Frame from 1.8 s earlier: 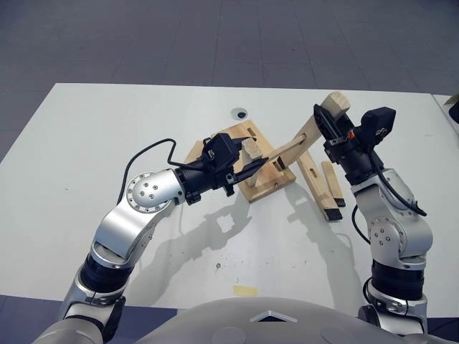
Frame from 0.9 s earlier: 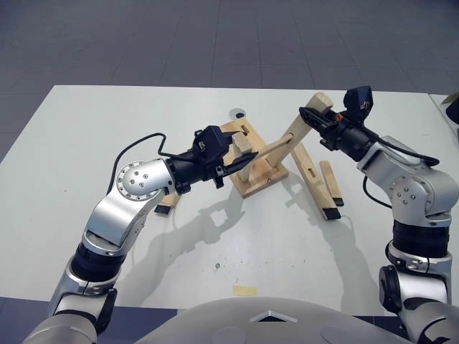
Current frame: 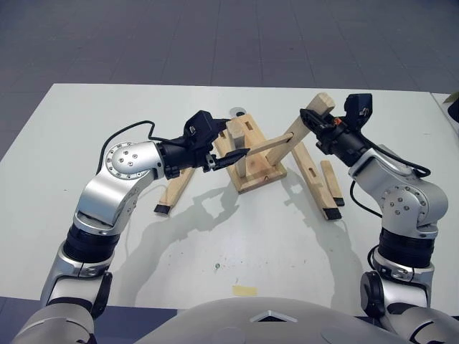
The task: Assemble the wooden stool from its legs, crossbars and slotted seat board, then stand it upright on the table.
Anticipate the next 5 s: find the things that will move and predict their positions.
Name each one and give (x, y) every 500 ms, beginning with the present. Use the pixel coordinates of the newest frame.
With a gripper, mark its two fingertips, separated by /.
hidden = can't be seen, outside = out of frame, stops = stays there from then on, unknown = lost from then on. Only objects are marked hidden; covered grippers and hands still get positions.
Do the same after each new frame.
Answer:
slotted wooden seat board: (249, 153) (249, 153) (249, 153) (248, 151) (247, 151) (242, 162) (238, 173) (251, 179) (254, 183) (249, 185) (245, 186)
wooden stool leg: (238, 149) (240, 150) (234, 148) (227, 145) (220, 140) (209, 129) (199, 118) (220, 117) (232, 116) (238, 115) (244, 113)
wooden stool leg: (298, 130) (301, 130) (295, 131) (291, 131) (280, 134) (236, 149) (193, 164) (208, 164) (209, 159) (200, 151) (194, 142)
short wooden crossbar: (268, 145) (270, 145) (263, 145) (257, 144) (250, 142) (224, 140) (199, 139) (218, 142) (224, 141) (221, 138) (220, 134)
wooden stool leg: (182, 176) (182, 176) (182, 176) (182, 176) (179, 174) (160, 165) (142, 155) stops
left gripper: (250, 149)/(231, 120) (282, 41)/(229, 0) (276, 117)/(243, 78) (236, 85)/(203, 62) (188, 6)/(145, 4) (195, 28)/(152, 25) (203, 51)/(159, 46) (200, 15)/(151, 13) (200, 30)/(153, 25) (203, 80)/(162, 66) (208, 117)/(173, 95)
right gripper: (300, 110)/(319, 107) (349, 0)/(384, 0) (318, 32)/(347, 42) (303, 78)/(329, 87) (299, 122)/(324, 125) (291, 125)/(319, 126) (283, 128)/(314, 126) (285, 157)/(319, 147) (279, 169)/(314, 155) (268, 171)/(302, 155) (260, 172)/(293, 155)

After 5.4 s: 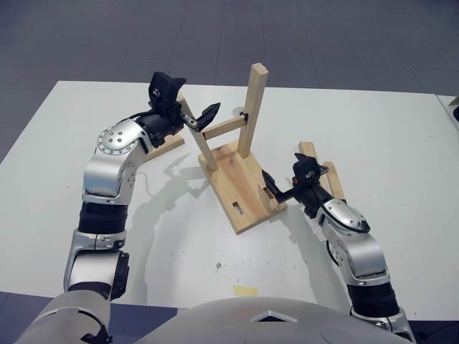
wooden stool leg: (252, 111) (265, 111) stops
wooden stool leg: (198, 133) (206, 125) (205, 120) stops
short wooden crossbar: (224, 127) (235, 123) stops
short wooden crossbar: (335, 184) (335, 184) (335, 184) (335, 184) (335, 184) (350, 163) (345, 115) (278, 76) (247, 66) (248, 70) (114, 17)
left gripper: (220, 103)/(186, 79) (235, 76)/(190, 61) (176, 31)/(127, 26) (123, 57)/(69, 53) (117, 62)/(63, 61) (114, 53)/(58, 50) (153, 30)/(98, 24) (247, 30)/(207, 25) (279, 38)/(255, 34) (267, 38)/(253, 36) (132, 16)/(111, 7)
right gripper: (263, 170)/(295, 153) (273, 148)/(311, 135) (346, 145)/(387, 145) (330, 188)/(367, 182) (330, 193)/(352, 187) (345, 174)/(359, 170) (342, 132)/(357, 128) (279, 106)/(297, 96) (251, 99)/(269, 87) (250, 103)/(268, 90) (265, 108)/(297, 89)

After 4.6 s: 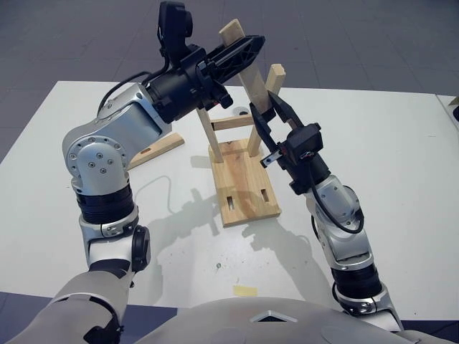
wooden stool leg: (142, 155) (142, 155) (143, 156) (148, 160) (155, 166) (154, 166) (154, 166) (158, 166) (158, 166) (158, 166) (166, 169)
short wooden crossbar: (248, 70) (80, 4) (108, 127) (124, 148) (137, 147) (138, 134) (140, 139) (150, 143) (150, 144) (150, 143) (154, 151)
left gripper: (265, 37)/(252, 36) (99, 11)/(75, 0) (111, 110)/(97, 110) (128, 131)/(113, 133) (140, 129)/(125, 131) (139, 116)/(126, 117) (140, 122)/(128, 123) (153, 127)/(142, 128) (154, 128)/(143, 128) (150, 98)/(125, 95) (147, 44)/(109, 37)
right gripper: (250, 103)/(268, 90) (268, 109)/(304, 88) (273, 114)/(323, 91) (274, 116)/(326, 95) (274, 118)/(324, 96) (272, 120)/(321, 98) (270, 121)/(319, 99) (270, 120)/(319, 98) (270, 115)/(320, 92) (264, 118)/(314, 94) (261, 120)/(310, 95)

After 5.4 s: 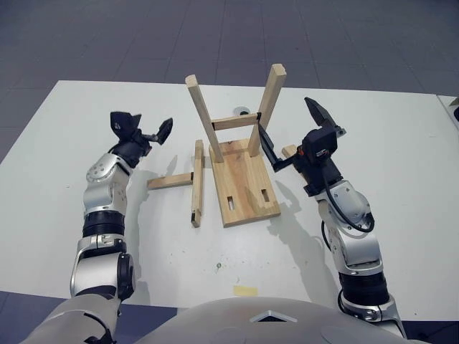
wooden stool leg: (197, 183) (197, 183) (195, 181) (181, 174) (163, 153) (212, 111) (261, 68) (294, 58) (303, 94) (312, 130) (319, 158)
short wooden crossbar: (171, 181) (171, 181) (169, 180) (154, 169) (138, 140) (191, 89) (244, 39) (278, 27) (282, 73) (286, 119) (289, 153)
left gripper: (172, 118)/(141, 114) (184, 161)/(152, 148) (195, 190)/(173, 182) (181, 201)/(168, 196) (148, 176)/(139, 175) (177, 122)/(172, 133) (206, 69)/(205, 92) (194, 32)/(212, 58) (121, 20)/(180, 36) (48, 7)/(148, 13) (18, 0)/(132, 0)
right gripper: (257, 123)/(306, 97) (263, 133)/(309, 111) (264, 136)/(312, 118) (267, 138)/(316, 123) (279, 128)/(324, 116) (321, 79)/(346, 71) (363, 29)/(367, 27) (382, 15)/(378, 16) (368, 53)/(372, 55) (354, 91)/(366, 93) (345, 120)/(362, 123)

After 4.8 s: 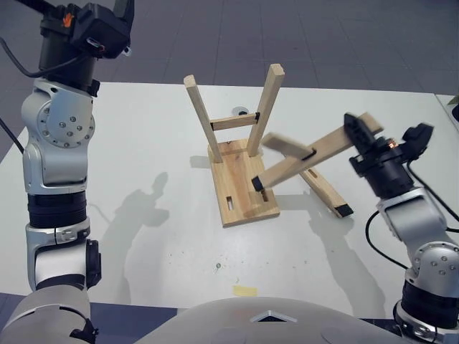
slotted wooden seat board: (244, 181) (245, 182) (242, 181) (237, 174) stops
wooden stool leg: (266, 111) (265, 111) (258, 108) (252, 103) (250, 100) stops
wooden stool leg: (205, 120) (204, 120) (200, 122) (195, 116) stops
short wooden crossbar: (235, 122) (235, 122) (230, 121) (225, 115) stops
wooden stool leg: (318, 152) (322, 166) (309, 156) (291, 153) (285, 152) stops
wooden stool leg: (316, 181) (316, 181) (316, 181) (316, 181) (316, 181) (316, 181) (315, 181) (314, 181) (313, 181) (314, 177) (340, 54)
short wooden crossbar: (288, 146) (291, 164) (273, 166) (254, 167) (248, 168) stops
left gripper: (4, 0)/(129, 0) (39, 0)/(136, 1) (54, 0)/(145, 6) (81, 0)/(160, 17) (93, 0)/(164, 25) (90, 0)/(161, 27) (94, 0)/(162, 34) (98, 0)/(162, 40) (99, 0)/(162, 44) (96, 0)/(162, 41) (206, 0)/(170, 8)
right gripper: (346, 113)/(363, 117) (345, 131)/(361, 133) (321, 119)/(334, 118) (294, 122)/(309, 121) (346, 63)/(360, 71) (350, 116)/(375, 116) (320, 189)/(341, 181) (318, 183)/(332, 177) (313, 191)/(329, 184) (313, 192)/(330, 185) (332, 91)/(362, 82)

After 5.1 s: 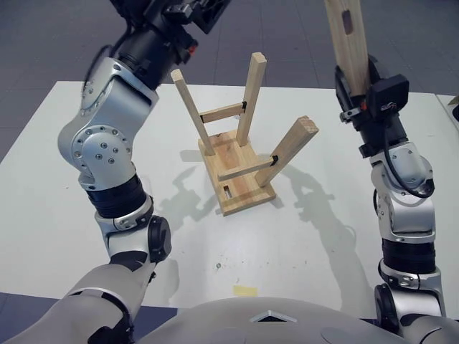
slotted wooden seat board: (236, 171) (236, 171) (236, 171) (235, 171) (233, 172) (228, 174) (226, 174) (225, 175) (225, 175) (231, 167) (240, 156)
wooden stool leg: (250, 100) (250, 100) (250, 100) (251, 100) (252, 102) (253, 106) (253, 107) (254, 108) (257, 109) (274, 106) (295, 102)
wooden stool leg: (194, 113) (194, 113) (194, 113) (194, 112) (194, 111) (193, 110) (193, 110) (193, 110) (196, 109) (214, 98) (235, 86)
short wooden crossbar: (223, 113) (223, 113) (223, 113) (223, 113) (224, 113) (223, 114) (223, 115) (224, 115) (226, 115) (242, 108) (261, 99)
wooden stool leg: (285, 152) (285, 152) (285, 152) (283, 154) (278, 158) (269, 165) (265, 167) (263, 170) (261, 170) (261, 162) (262, 152)
wooden stool leg: (346, 23) (250, 30) (251, 37) (200, 32) (70, 9) (49, 34) (94, 54) (127, 66) (150, 81) (162, 100) (171, 119)
short wooden crossbar: (248, 168) (248, 168) (248, 168) (245, 169) (239, 171) (227, 174) (223, 175) (221, 178) (219, 174) (222, 161) (227, 145)
left gripper: (233, 0)/(172, 0) (251, 0)/(219, 0) (240, 0)/(212, 0) (233, 0)/(208, 0) outside (36, 0)/(16, 0) (79, 0)/(57, 0) (127, 16)/(110, 14) (156, 36)/(141, 32) (163, 56)/(148, 53) (166, 76)/(149, 76)
right gripper: (337, 67)/(370, 56) (255, 74)/(288, 47) (255, 81)/(287, 56) (260, 93)/(295, 69) (275, 114)/(315, 88) (300, 85)/(345, 63) (270, 159)/(291, 119) (258, 169)/(264, 139) (255, 155)/(262, 133) (253, 143)/(267, 125) (252, 132)/(273, 116)

